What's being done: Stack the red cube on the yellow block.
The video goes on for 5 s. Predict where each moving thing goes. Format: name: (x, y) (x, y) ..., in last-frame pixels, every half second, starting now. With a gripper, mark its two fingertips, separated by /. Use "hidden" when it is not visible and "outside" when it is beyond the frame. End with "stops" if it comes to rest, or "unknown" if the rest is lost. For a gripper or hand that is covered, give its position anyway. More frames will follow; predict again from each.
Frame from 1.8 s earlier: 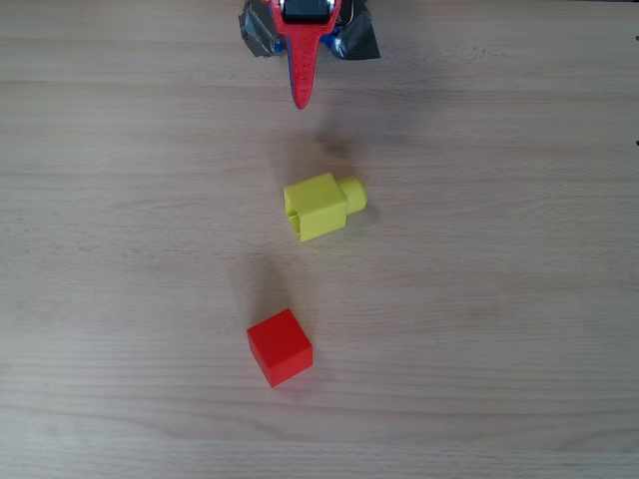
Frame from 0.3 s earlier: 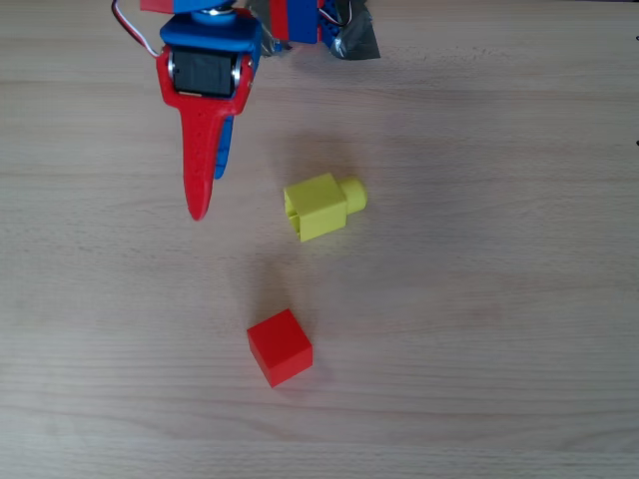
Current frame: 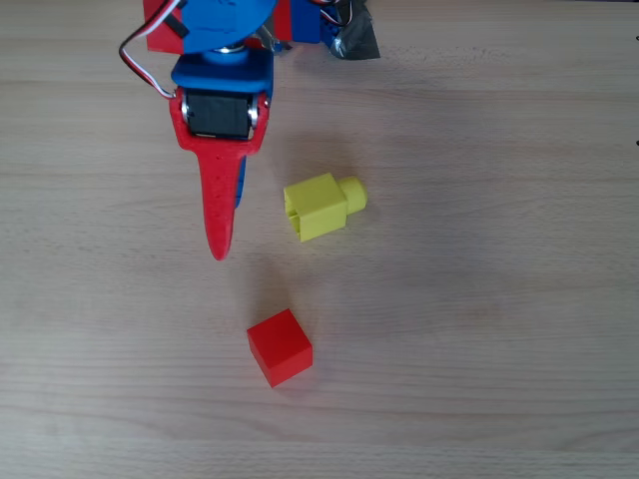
red cube: (280, 347) (280, 347) (280, 347) (281, 349) (282, 350) (281, 350) (276, 344) (271, 340) (275, 358) (271, 354) (255, 336)
gripper: (233, 213)/(220, 259) (241, 255)/(231, 310) (283, 279)/(284, 338) (287, 278)/(289, 336) (287, 299)/(289, 359) (286, 312)/(287, 373) (286, 318)/(287, 383) (286, 305)/(287, 371) (284, 305)/(284, 371) (283, 316)/(284, 380) (272, 327)/(271, 358)

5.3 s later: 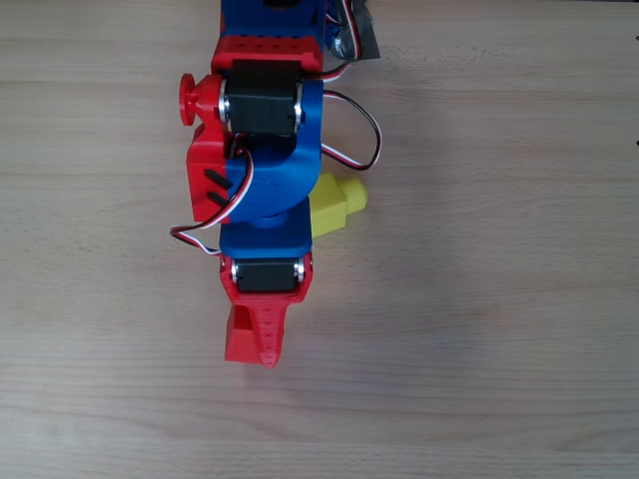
red cube: (251, 332) (248, 295) (248, 285) (253, 242) (258, 199) (278, 172) (287, 144) (302, 129) (302, 135) (306, 139) (315, 147)
gripper: (274, 326)/(273, 357) (271, 295)/(271, 325) (270, 289)/(270, 318) (270, 244)/(270, 269) (277, 208)/(279, 231) (292, 180)/(296, 202) (306, 149)/(311, 168) (316, 139)/(324, 157) (318, 141)/(326, 160) (322, 144)/(330, 164) (328, 152)/(337, 172)

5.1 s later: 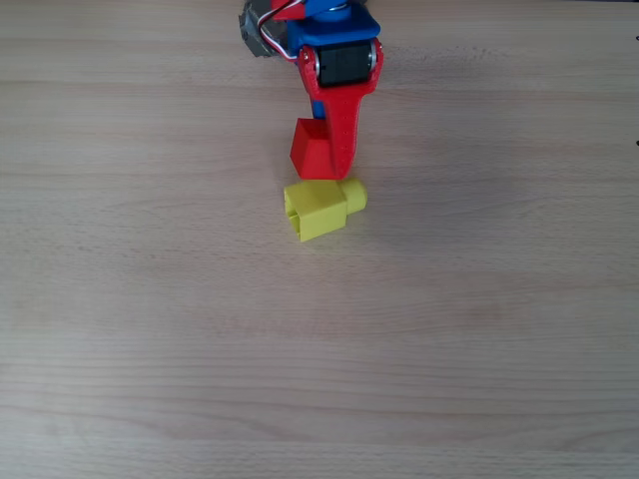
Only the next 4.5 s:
red cube: (316, 149) (316, 152) (318, 161) (321, 172) stops
gripper: (330, 153)/(339, 172) (328, 156)/(337, 177) (329, 157)/(347, 198) (326, 153)/(350, 211) (315, 132)/(335, 181) outside outside (321, 74)/(321, 74) (312, 105)/(312, 105) (305, 106)/(305, 106)

